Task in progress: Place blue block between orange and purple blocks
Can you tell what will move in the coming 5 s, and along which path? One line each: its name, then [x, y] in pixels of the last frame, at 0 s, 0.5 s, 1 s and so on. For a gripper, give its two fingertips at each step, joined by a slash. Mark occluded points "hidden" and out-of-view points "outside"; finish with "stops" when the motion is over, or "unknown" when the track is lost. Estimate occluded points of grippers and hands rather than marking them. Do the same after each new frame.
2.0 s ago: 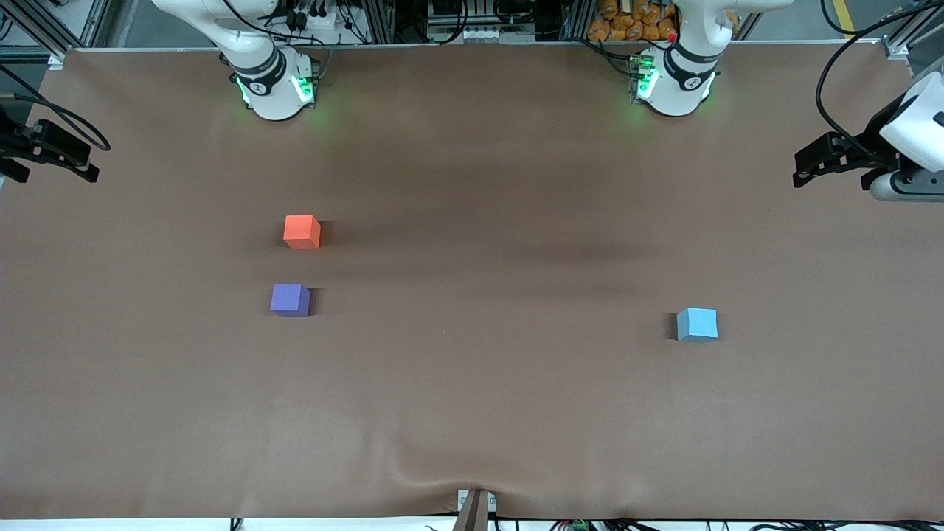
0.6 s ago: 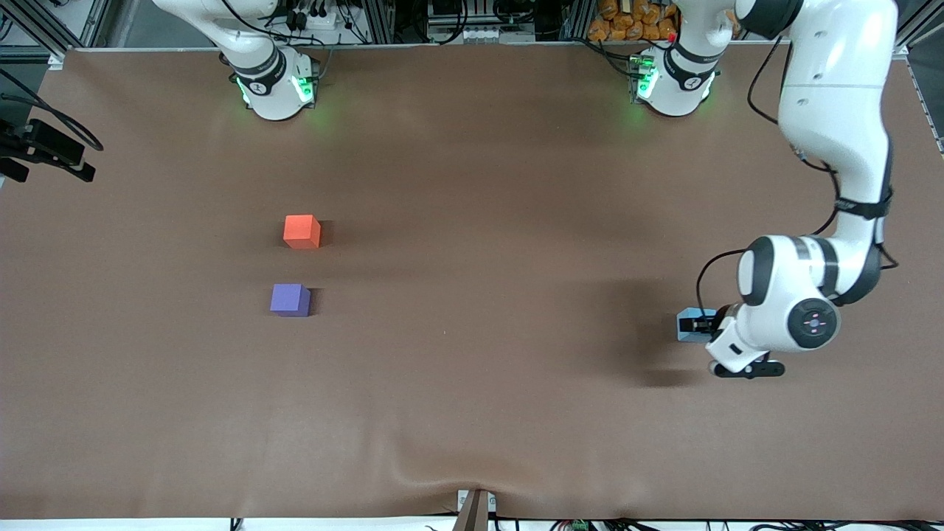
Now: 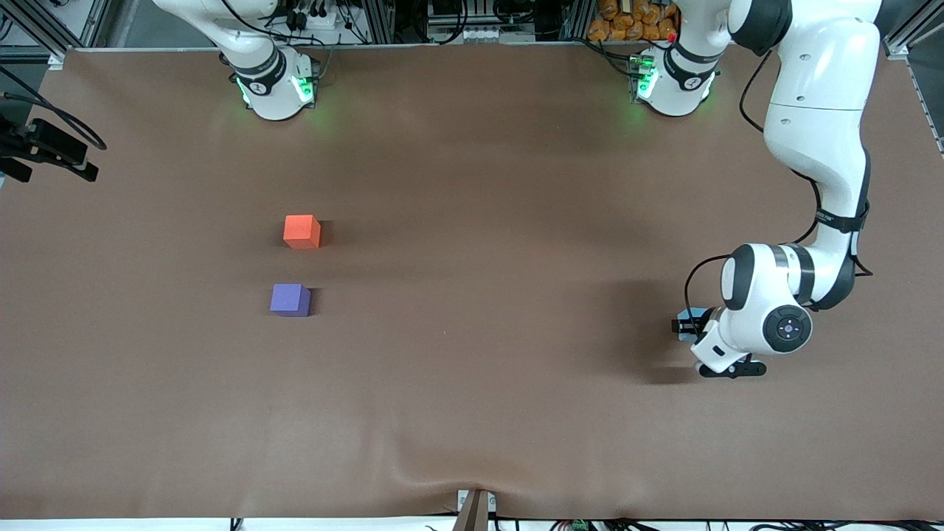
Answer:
blue block: [698, 324] [699, 326] hidden hidden hidden hidden hidden hidden [443, 252] stops
robot's left gripper: [678, 325]/[709, 323] [683, 329]/[708, 328] [618, 317]/[646, 318] [484, 273]/[509, 276] [432, 249]/[456, 250] [420, 253]/[456, 258] [448, 284]/[496, 286] [642, 275]/[698, 267] [744, 225]/[804, 226] [779, 182]/[842, 187] [774, 173]/[835, 178]
robot's right gripper: [33, 177]/[94, 176] [34, 177]/[96, 176] [34, 177]/[96, 176] [37, 177]/[99, 175] [46, 179]/[107, 177] [47, 179]/[108, 177] [70, 194]/[129, 191] [159, 196]/[213, 191] [291, 203]/[339, 205] [390, 221]/[433, 220] [407, 237]/[447, 238]

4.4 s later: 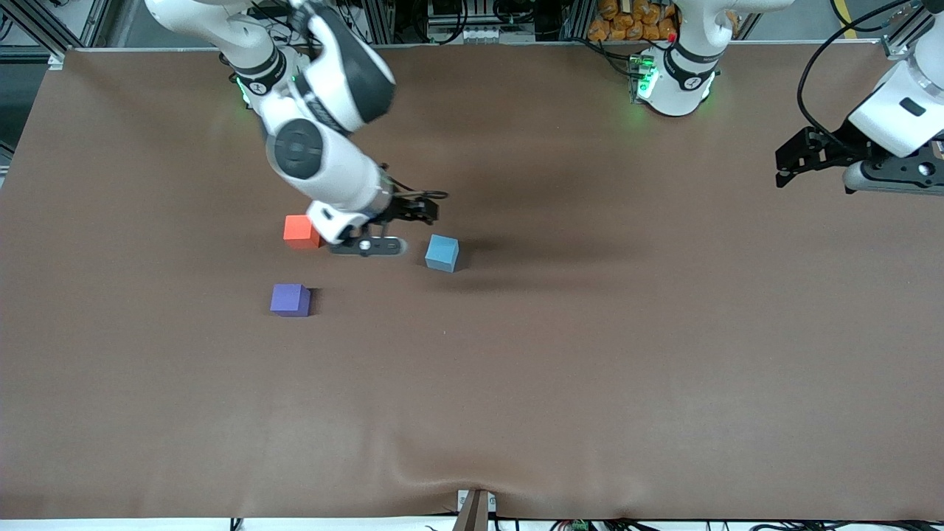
blue block: [443, 252] [443, 252] [443, 252] [443, 252] [440, 253] [419, 256] [371, 258] [323, 261] [288, 263] stops
robot's right gripper: [384, 220]/[427, 219] [407, 235]/[448, 236] [416, 247]/[455, 251] [424, 248]/[462, 254] [433, 251]/[455, 254] [406, 248]/[428, 251] [320, 259]/[343, 262] [282, 263]/[304, 264] [272, 260]/[293, 260] stops

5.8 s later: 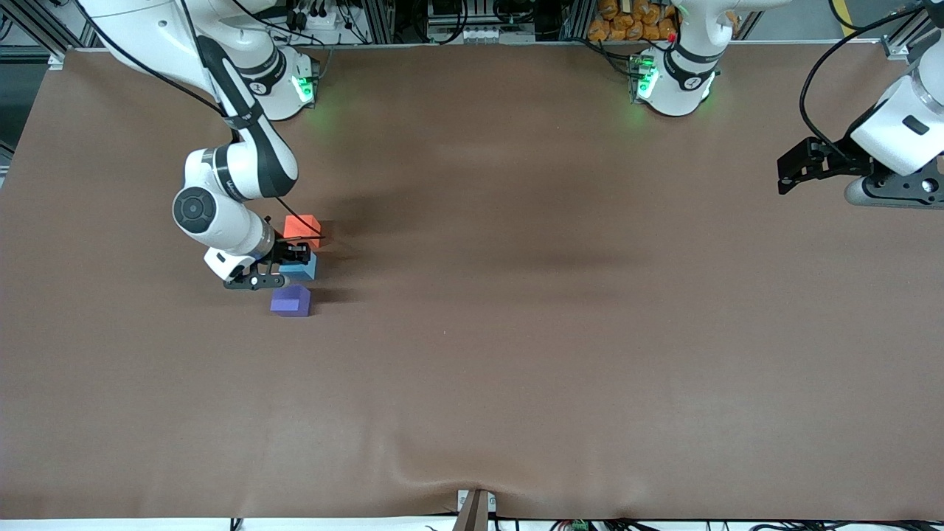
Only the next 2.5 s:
robot's right gripper: [284, 262]/[304, 261] [273, 264]/[310, 262] [219, 269]/[263, 267] [108, 274]/[157, 270] [74, 237]/[132, 231] [43, 181]/[111, 177]

